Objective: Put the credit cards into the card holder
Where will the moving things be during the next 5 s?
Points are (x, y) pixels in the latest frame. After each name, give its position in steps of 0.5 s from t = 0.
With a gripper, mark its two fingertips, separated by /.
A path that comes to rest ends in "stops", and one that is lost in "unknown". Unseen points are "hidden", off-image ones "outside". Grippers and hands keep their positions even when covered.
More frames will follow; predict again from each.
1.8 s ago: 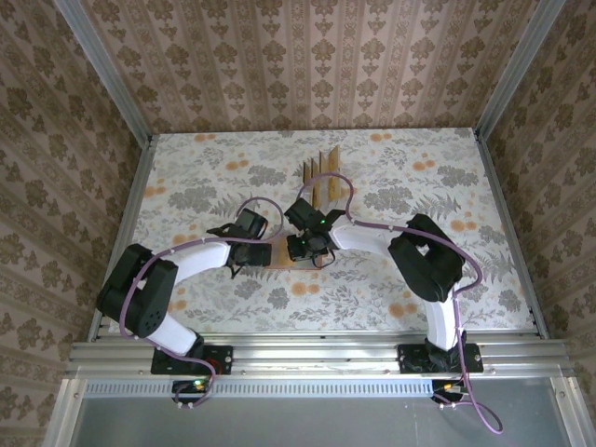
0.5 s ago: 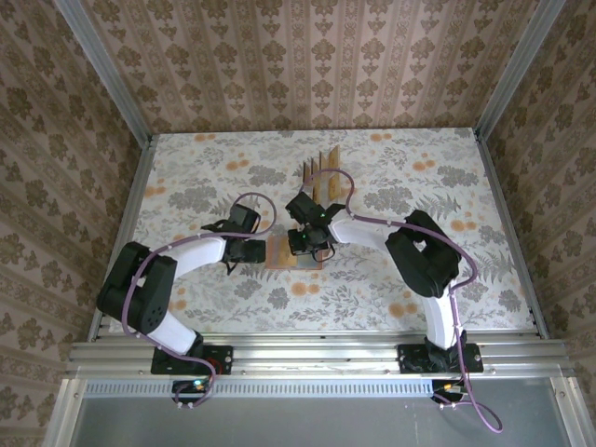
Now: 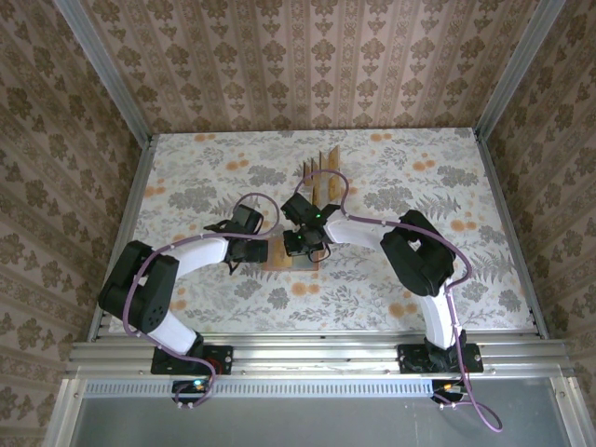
robot's left gripper: (234, 251)/(260, 252) (234, 250)/(260, 252) (232, 247)/(258, 247) (229, 255)/(255, 255) (230, 255)/(256, 256) (231, 255)/(257, 256) (231, 255)/(257, 256) (227, 250)/(255, 250) (248, 238)/(276, 240) (257, 243)/(284, 246) (260, 243)/(287, 247)

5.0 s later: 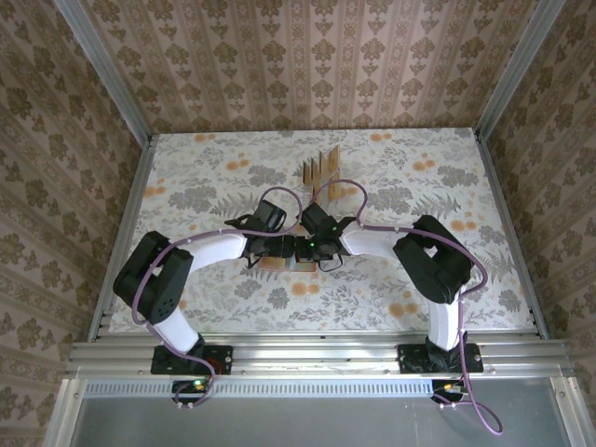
robot's left gripper: (260, 243)/(287, 247) (258, 245)/(285, 248) (258, 245)/(285, 249) (252, 235)/(280, 237) (247, 248)/(276, 250) (250, 249)/(278, 252) (257, 250)/(285, 254) (257, 256)/(284, 260) stops
robot's right gripper: (299, 256)/(300, 256) (299, 256)/(300, 256) (299, 256)/(299, 256) (307, 243)/(307, 243) (306, 248)/(307, 248) (299, 250)/(300, 250) (298, 250)/(299, 250) (298, 250)/(299, 250) (296, 245)/(303, 246) (294, 247)/(304, 248) (289, 245)/(299, 247)

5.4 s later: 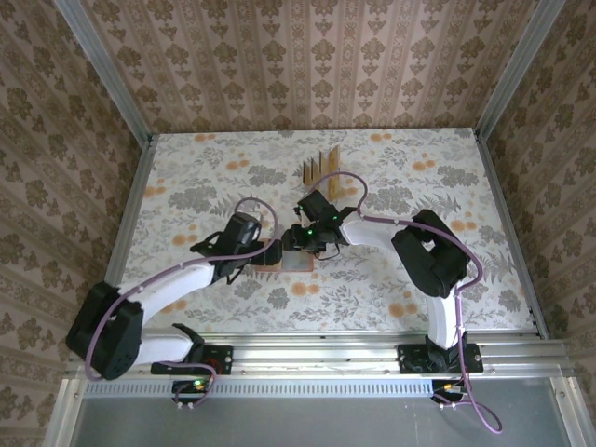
robot's left gripper: (244, 245)/(275, 247) (225, 240)/(256, 238) (224, 241)/(256, 238) (227, 244)/(258, 241) (231, 246)/(262, 243) (234, 243)/(265, 240) stops
robot's right gripper: (284, 247)/(295, 248) (262, 244)/(279, 246) (260, 246)/(277, 248) (269, 229)/(287, 231) (325, 187)/(338, 189) (332, 177)/(341, 178) (308, 189)/(316, 189) (309, 192)/(316, 191) stops

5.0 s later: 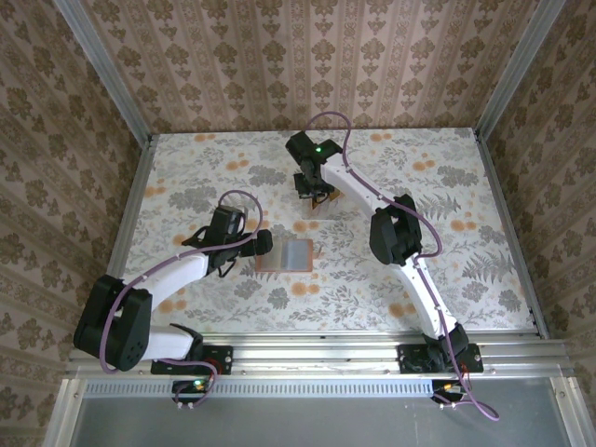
gold credit card: (316, 196) (315, 196) (311, 199) (315, 196) (314, 196) (313, 197) (313, 198) (312, 198) (312, 198) (308, 189) (314, 212)
robot's right gripper: (310, 195)/(314, 194) (310, 195)/(312, 195) (310, 195)/(311, 195) (310, 188)/(310, 188) (309, 188)/(310, 188) (308, 194)/(309, 193) (305, 194)/(311, 193) (306, 197)/(312, 196) (308, 198)/(309, 198) (305, 184)/(306, 184) (311, 208)/(311, 208)

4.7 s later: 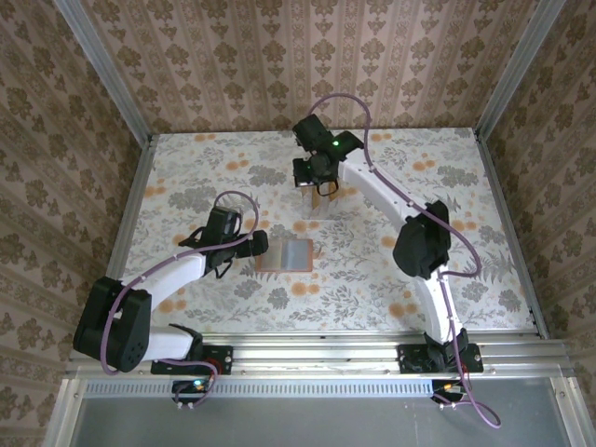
gold credit card: (305, 184) (319, 226) (331, 230) (343, 231) (337, 232) (312, 244) (298, 250) (298, 248) (304, 248) (304, 247) (297, 239)
robot's left gripper: (232, 244)/(261, 240) (237, 250)/(267, 247) (245, 251)/(275, 250) (261, 254)/(292, 255) (268, 246)/(299, 247) (245, 248)/(277, 249) (241, 250)/(273, 250) (244, 252)/(275, 253) stops
robot's right gripper: (304, 179)/(304, 179) (320, 224)/(321, 224) (344, 226)/(345, 226) (348, 230)/(349, 230) (346, 228)/(347, 228) (307, 251)/(308, 251) (298, 248)/(299, 248) (301, 246)/(302, 246) (310, 247)/(310, 247) (308, 246)/(308, 246) (300, 238)/(301, 238)

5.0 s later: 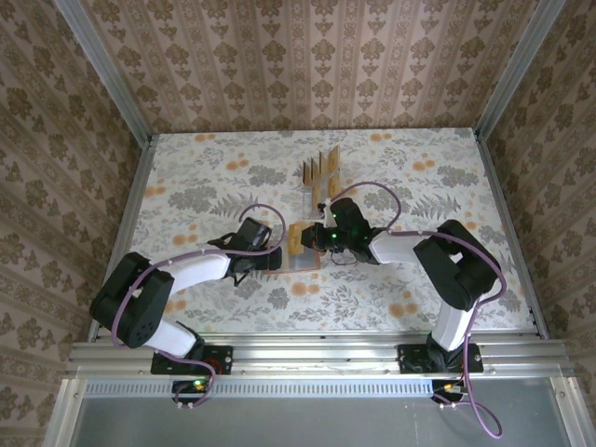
gold credit card: (296, 238) (295, 244) (296, 248) (295, 252) (295, 254) stops
robot's right gripper: (300, 238)/(301, 238) (300, 243)/(301, 243) (301, 248)/(301, 248) (301, 253)/(301, 253) (299, 256)/(300, 256) (298, 256)/(298, 256) (297, 256)/(298, 257) (297, 257)/(298, 257) (296, 257)/(296, 257) (294, 257)/(295, 257) (289, 254)/(296, 257)

